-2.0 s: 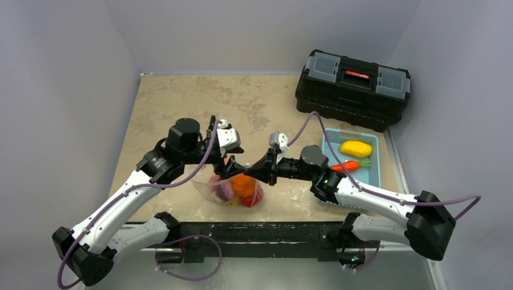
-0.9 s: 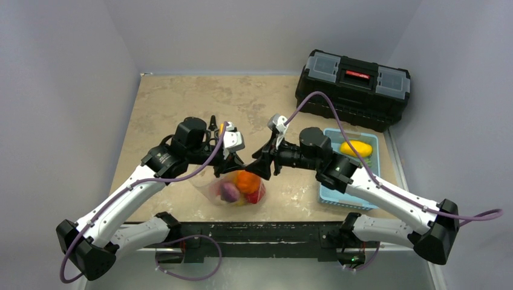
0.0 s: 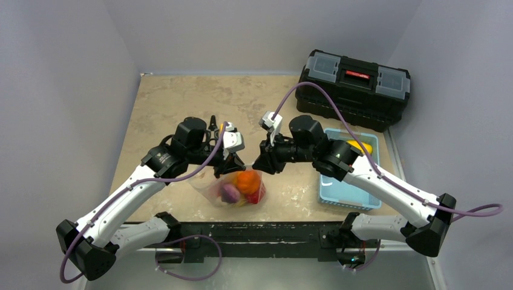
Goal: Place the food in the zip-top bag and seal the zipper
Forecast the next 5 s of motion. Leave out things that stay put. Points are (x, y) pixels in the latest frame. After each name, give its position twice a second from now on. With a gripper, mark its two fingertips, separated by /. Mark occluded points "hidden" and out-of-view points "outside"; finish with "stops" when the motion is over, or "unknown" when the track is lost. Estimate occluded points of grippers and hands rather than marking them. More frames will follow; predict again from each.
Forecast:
robot's left gripper: (246, 168)/(246, 168) (246, 169)/(246, 169) (246, 170)/(246, 170) (245, 172)/(245, 172) (246, 172)/(246, 172) (247, 171)/(247, 171) (247, 171)/(247, 171) (247, 172)/(247, 172) (248, 161)/(249, 180) (254, 157)/(255, 168) (255, 166)/(255, 167)
robot's right gripper: (253, 166)/(254, 163) (251, 165)/(252, 164) (250, 167)/(250, 166) (245, 166)/(245, 166) (244, 174)/(251, 161) (253, 173)/(256, 167) (254, 167)/(254, 166) (253, 169)/(253, 169) (256, 166)/(256, 166) stops

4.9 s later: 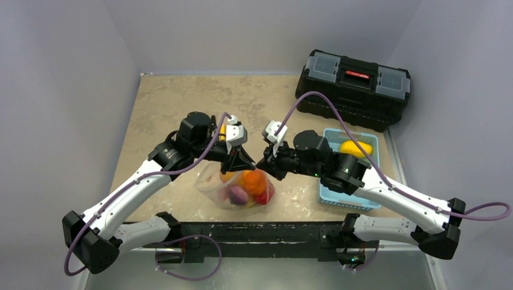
robot's right gripper: (257, 164)/(257, 164) (270, 153)/(270, 153) (255, 173)/(266, 157) (252, 171)/(254, 168) (251, 167)/(251, 167) (250, 165)/(250, 165) (260, 150)/(260, 150) (268, 152)/(276, 147) (258, 166)/(262, 157) (254, 170)/(254, 169) (252, 162)/(252, 162)

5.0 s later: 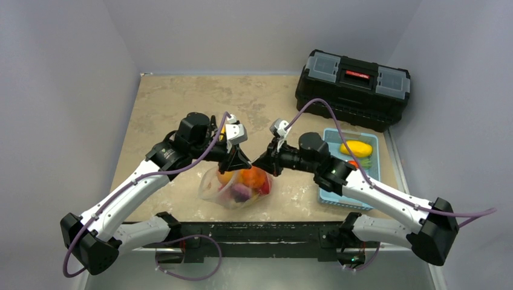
robot's right gripper: (252, 163)/(252, 163) (271, 147)/(271, 147) (257, 171)/(262, 159) (258, 170)/(259, 166) (256, 167)/(257, 164) (256, 162)/(256, 162) (271, 152)/(271, 152) (282, 151)/(291, 144) (253, 176)/(256, 161) (251, 170)/(251, 170) (251, 166)/(251, 166)

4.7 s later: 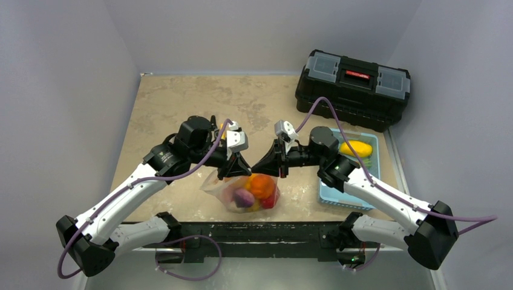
clear zip-top bag of toy food: (244, 191) (245, 182) (246, 178) (248, 184) (248, 187) (250, 184) (259, 172) (269, 167) (271, 162) (269, 156) (268, 151)
robot's left gripper: (251, 172)/(251, 172) (251, 167)/(251, 167) (251, 160)/(251, 160) (249, 166)/(249, 166) (249, 169)/(250, 170) (249, 170)/(249, 170) (250, 159)/(250, 159) (248, 159)/(248, 159) (244, 154)/(247, 162) (220, 133)/(232, 149) (208, 124)/(226, 139)
robot's right gripper: (252, 170)/(252, 170) (253, 162)/(253, 162) (273, 146)/(273, 146) (271, 152)/(282, 141) (255, 168)/(258, 154) (252, 167)/(252, 167) (275, 143)/(275, 143) (298, 137)/(298, 137) (302, 136)/(302, 136) (285, 137)/(285, 137) (272, 124)/(272, 124)

